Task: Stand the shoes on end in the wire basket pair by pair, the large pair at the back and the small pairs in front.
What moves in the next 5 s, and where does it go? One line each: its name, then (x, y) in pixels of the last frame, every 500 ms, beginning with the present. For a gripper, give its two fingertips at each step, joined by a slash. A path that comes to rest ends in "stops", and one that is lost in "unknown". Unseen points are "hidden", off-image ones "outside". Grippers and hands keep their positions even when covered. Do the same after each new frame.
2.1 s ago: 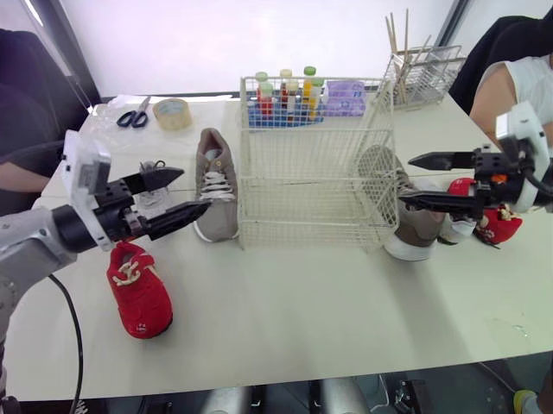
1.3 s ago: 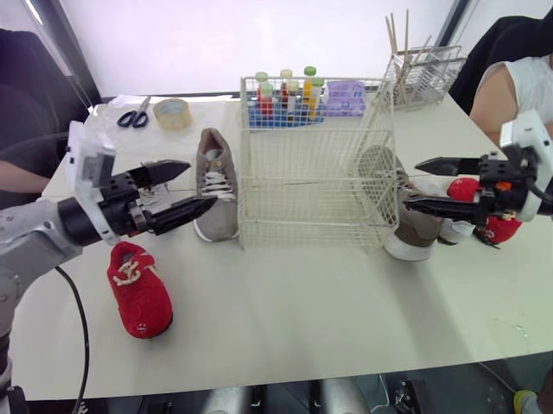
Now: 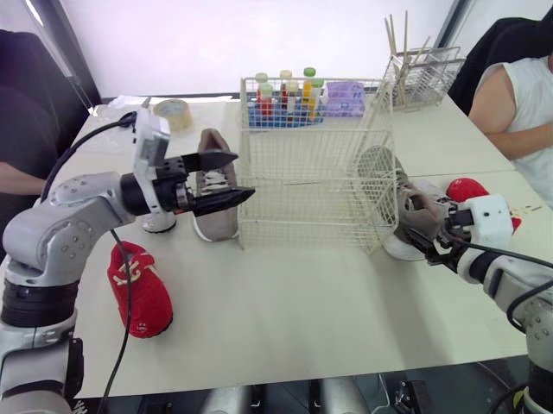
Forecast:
large grey sneaker: (399, 201) (394, 197) (434, 100) (356, 67) (276, 92) (257, 102) (243, 108) (242, 104) (264, 76) (268, 73) (262, 70)
small white shoe: (442, 210) (438, 210) (435, 210) stops
small white shoe: (156, 198) (156, 198) (153, 200) (150, 201) stops
small red shoe: (484, 211) (480, 211) (479, 209) stops
left gripper: (239, 156)/(256, 190) (234, 158)/(251, 191) (228, 146)/(247, 181) (193, 118)/(212, 147) (161, 101)/(178, 122) (144, 97)/(156, 109) (169, 119)/(182, 130) (170, 119)/(184, 130) (188, 105)/(201, 115) (201, 103)/(214, 114) (195, 115)/(210, 126)
right gripper: (425, 205)/(404, 229) (422, 211)/(416, 219) (469, 103)/(463, 111) (421, 56)/(414, 71) (355, 74)/(352, 90) (335, 83)/(339, 95) (316, 82)/(323, 97) (322, 37)/(322, 97) (372, 97)/(364, 119) (339, 48)/(314, 56) (318, 32)/(301, 36)

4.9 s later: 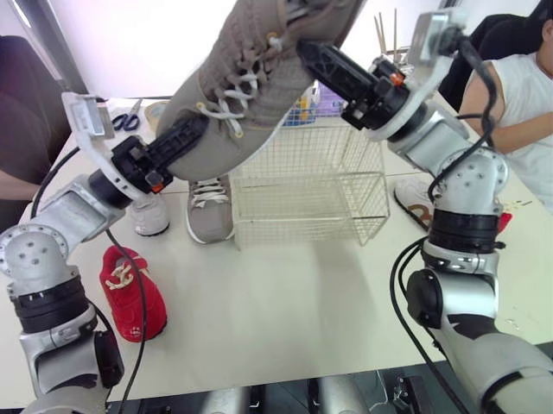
large grey sneaker: (259, 73) (273, 56) (317, 54) (345, 61) (348, 80) (350, 94) (351, 99) (360, 102) (360, 102) (361, 102) (366, 99)
large grey sneaker: (210, 188) (210, 188) (206, 189) (205, 189) (207, 189) (208, 188) (207, 188) (213, 186) (212, 184) (204, 175) (177, 71)
left gripper: (195, 107)/(208, 118) (196, 148)/(217, 160) (186, 149)/(208, 163) (180, 149)/(204, 164) (181, 145)/(206, 161) (183, 141)/(208, 158) (176, 134)/(200, 149) (149, 124)/(165, 129) (183, 146)/(192, 147) (187, 150)/(192, 152) (148, 24)/(154, 26)
right gripper: (314, 41)/(297, 45) (333, 0)/(315, 0) (354, 5)/(341, 22) (366, 22)/(356, 48) (364, 56)/(354, 78) (371, 76)/(359, 107) (382, 72)/(370, 120) (315, 90)/(323, 159) (297, 98)/(295, 169) (289, 94)/(282, 168) (287, 99)/(281, 172)

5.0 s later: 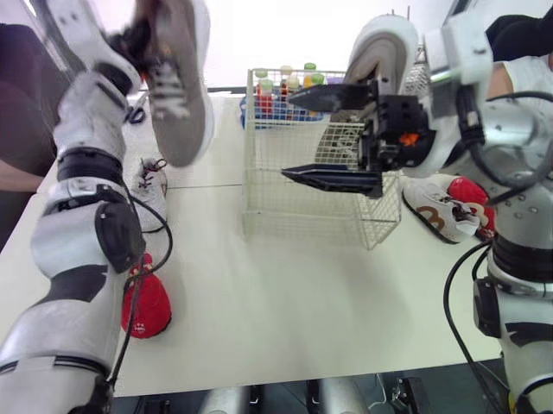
large grey sneaker: (366, 99) (370, 101) (370, 101) (371, 104) (373, 108) (374, 111) (372, 113) (373, 111) (381, 108) (381, 107) (372, 108)
large grey sneaker: (177, 71) (199, 7) (273, 13) (283, 23) (293, 33) (306, 41) (328, 39) (328, 37) (318, 17) (329, 18) (305, 67)
small white shoe: (440, 211) (442, 212) (442, 212) (443, 215) (445, 218) (446, 221) (444, 222) (445, 221) (451, 221) (452, 222) (446, 220)
small white shoe: (150, 197) hidden (152, 196) (156, 196) (160, 196) (163, 197) (163, 199) (162, 198) hidden (162, 196) (161, 198)
small red shoe: (483, 210) (485, 211) (485, 211) (486, 215) (487, 218) (488, 221) (485, 222) (487, 221) (494, 222) (495, 223) (489, 220)
small red shoe: (140, 289) (142, 287) (142, 287) (145, 285) stops
left gripper: (148, 24)/(154, 26) outside outside outside outside (265, 0)/(287, 0) (303, 0)/(326, 0) (305, 0)/(327, 0) (285, 0)/(308, 0) (303, 0)/(326, 0) (281, 40)/(296, 46)
right gripper: (287, 99)/(281, 172) (288, 98)/(280, 171) (297, 101)/(289, 172) (299, 101)/(287, 174) (302, 100)/(285, 177) (304, 99)/(284, 177) (307, 92)/(287, 171) (308, 93)/(290, 171) (309, 94)/(290, 172) (318, 100)/(299, 180) (319, 98)/(302, 181)

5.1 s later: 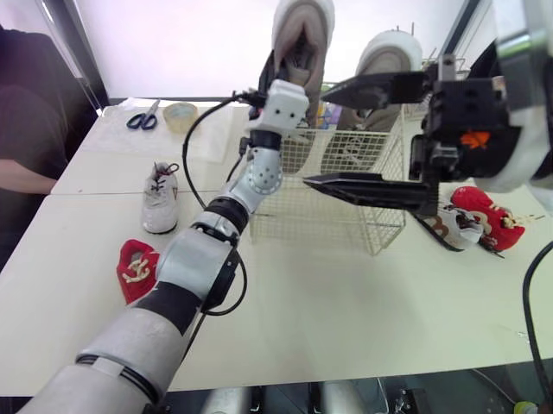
large grey sneaker: (370, 109) (369, 110) (368, 111) (367, 112) (364, 111) (361, 110) (359, 109) (359, 107) stops
large grey sneaker: (298, 79) (299, 95) (301, 105) (304, 107) (303, 108) (301, 108) (299, 107) stops
small white shoe: (445, 220) (443, 220) (441, 220) (441, 220) (439, 218) (435, 216) (438, 191) (455, 104) (341, 114) (266, 126) (260, 128)
small white shoe: (161, 198) (161, 199) (161, 199) (161, 199) (159, 201) (157, 202) (155, 203) (154, 203) stops
small red shoe: (487, 219) (486, 219) (485, 219) (484, 219) (482, 217) (480, 215) (478, 214) stops
small red shoe: (148, 285) (148, 287) (149, 287) (149, 287) (147, 289) (145, 291) (143, 292) stops
left gripper: (274, 50)/(287, 57) (255, 71)/(286, 80) (235, 97)/(273, 111) (213, 133)/(241, 154) (215, 147)/(238, 172) (220, 154)/(243, 182) (220, 150)/(244, 177) (216, 129)/(238, 149) (213, 119)/(234, 136) (212, 117)/(231, 130) (215, 119)/(231, 127)
right gripper: (319, 97)/(302, 180) (307, 89)/(291, 165) (348, 99)/(325, 159) (467, 136)/(429, 165) (473, 180)/(441, 201) (454, 216)/(432, 234) (460, 198)/(446, 209) (481, 122)/(474, 129) (385, 116)/(381, 129) (319, 115)/(317, 132) (309, 111)/(306, 127)

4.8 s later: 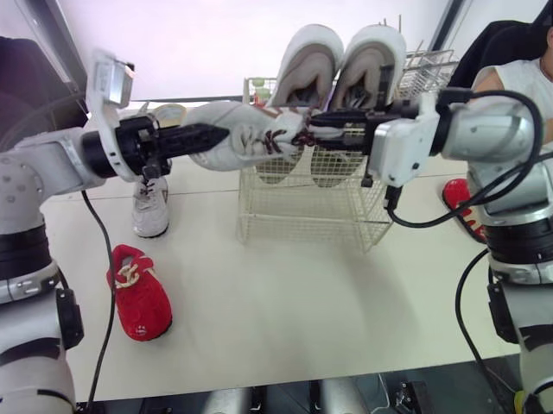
small white shoe: (257, 135) (263, 117) (268, 99) (274, 82) (281, 91) (360, 112) (357, 157) (353, 162) (355, 162) (358, 163) (359, 162)
small white shoe: (150, 203) (150, 203) (150, 203) (150, 203) (145, 205) (144, 206) (147, 204) (147, 204) (148, 202) (150, 190) (146, 134)
left gripper: (213, 123)/(230, 132) (217, 113)/(233, 120) (221, 103)/(236, 109) (226, 92)/(239, 97) (224, 137)/(246, 142) (200, 163)/(222, 178) (200, 165)/(222, 181) (168, 161)/(195, 175) (97, 152)/(135, 157) (106, 172)/(139, 174) (120, 120)/(136, 122)
right gripper: (308, 119)/(306, 137) (312, 98)/(306, 112) (317, 77)/(306, 87) (321, 56)/(307, 62) (324, 62)/(310, 72) (381, 78)/(375, 98) (371, 121)/(370, 146) (368, 113)/(369, 166) (309, 106)/(323, 182) (281, 124)/(296, 201) (280, 120)/(295, 197)

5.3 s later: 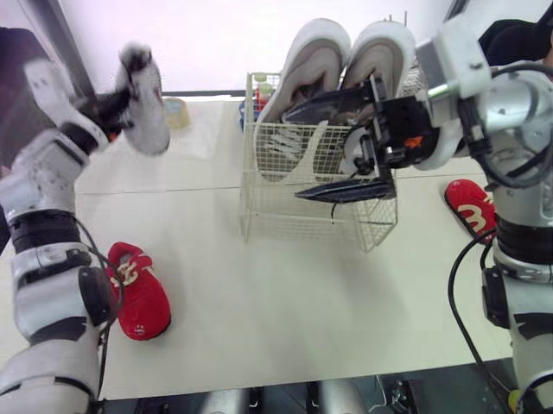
large grey sneaker: (365, 103) (361, 103) (366, 104) (366, 106) (364, 106) (361, 105) (357, 104) stops
large grey sneaker: (302, 100) (299, 101) (305, 102) (305, 103) (303, 104) (300, 104) (296, 103) stops
small white shoe: (144, 100) (239, 56) (277, 106) (285, 141) (284, 162) (281, 161) (278, 161) stops
small red shoe: (480, 211) (479, 211) (482, 213) (482, 214) (481, 213) (479, 212) (477, 210) (475, 209) (484, 169) (411, 119) (304, 86)
left gripper: (128, 89)/(134, 91) (213, 22)/(221, 25) (254, 98)/(266, 102) (249, 135)/(270, 143) (223, 152)/(258, 170) (214, 150)/(237, 178) (221, 155)/(241, 187) (226, 155)/(247, 190) (222, 146)/(245, 180) (211, 122)/(227, 147) (200, 97)/(205, 111)
right gripper: (280, 118)/(294, 195) (297, 103)/(302, 174) (311, 101)/(312, 172) (314, 102)/(313, 173) (369, 118)/(357, 176) (504, 160)/(466, 182) (520, 191)/(482, 199) (503, 205)/(472, 217) (507, 174)/(480, 188) (447, 121)/(423, 143) (354, 78)/(335, 116)

